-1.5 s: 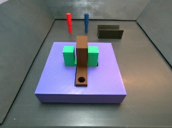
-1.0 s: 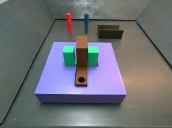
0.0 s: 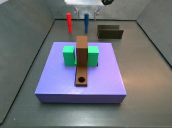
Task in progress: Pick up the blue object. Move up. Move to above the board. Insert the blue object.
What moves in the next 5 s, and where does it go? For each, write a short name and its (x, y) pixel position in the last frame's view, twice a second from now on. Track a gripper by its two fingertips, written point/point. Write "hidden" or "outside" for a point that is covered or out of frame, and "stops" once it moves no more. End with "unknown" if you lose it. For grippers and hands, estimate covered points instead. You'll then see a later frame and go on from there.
blue peg: (86, 23) (86, 23) (86, 23) (86, 23) (85, 23) (85, 23) (84, 22) (83, 17) (84, 8) hidden hidden
gripper: (94, 19)/(79, 18) (94, 20)/(78, 19) (94, 20)/(78, 20) (93, 21)/(78, 20) (89, 21)/(82, 21) (89, 21)/(82, 21) (88, 21)/(81, 20) (87, 19)/(80, 18) (88, 5)/(80, 5) outside outside

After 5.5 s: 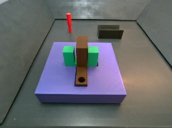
blue peg: hidden hidden hidden (82, 10) (83, 21) (85, 35) (87, 49) (85, 56) (82, 63) (81, 66) (81, 69)
gripper: outside outside outside outside (92, 17)/(70, 16) (95, 27)/(74, 27) (96, 48)/(77, 47) (91, 58)/(74, 57) (89, 65)/(72, 63) (88, 65)/(73, 64) (88, 70)/(73, 69)

